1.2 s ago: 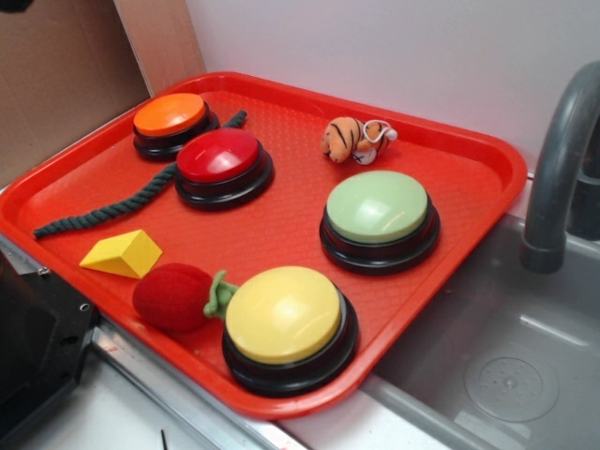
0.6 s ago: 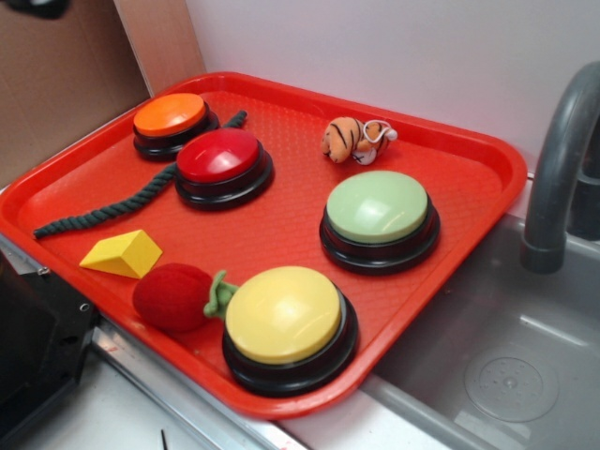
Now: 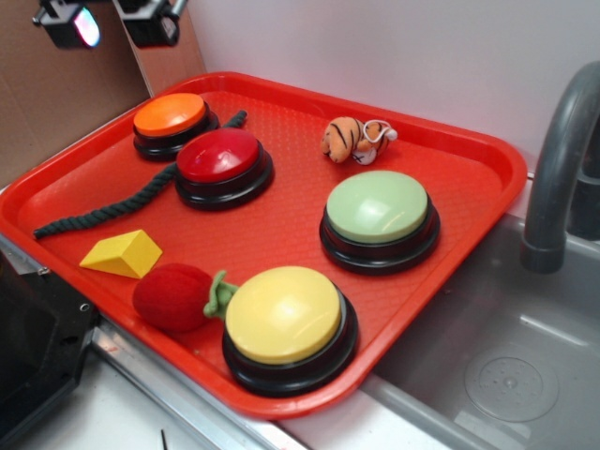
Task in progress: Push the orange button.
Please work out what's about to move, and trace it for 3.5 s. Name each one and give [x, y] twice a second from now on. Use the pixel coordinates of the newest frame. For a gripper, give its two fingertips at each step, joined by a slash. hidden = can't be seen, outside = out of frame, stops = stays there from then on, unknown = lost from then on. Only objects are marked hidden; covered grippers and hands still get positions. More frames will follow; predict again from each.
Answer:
robot's right gripper: [94, 46]/[158, 43] [128, 92]/[191, 86] [146, 114]/[204, 112] [143, 117]/[200, 117] [128, 105]/[187, 106] [109, 89]/[171, 91] [102, 78]/[164, 78] [89, 47]/[153, 46]

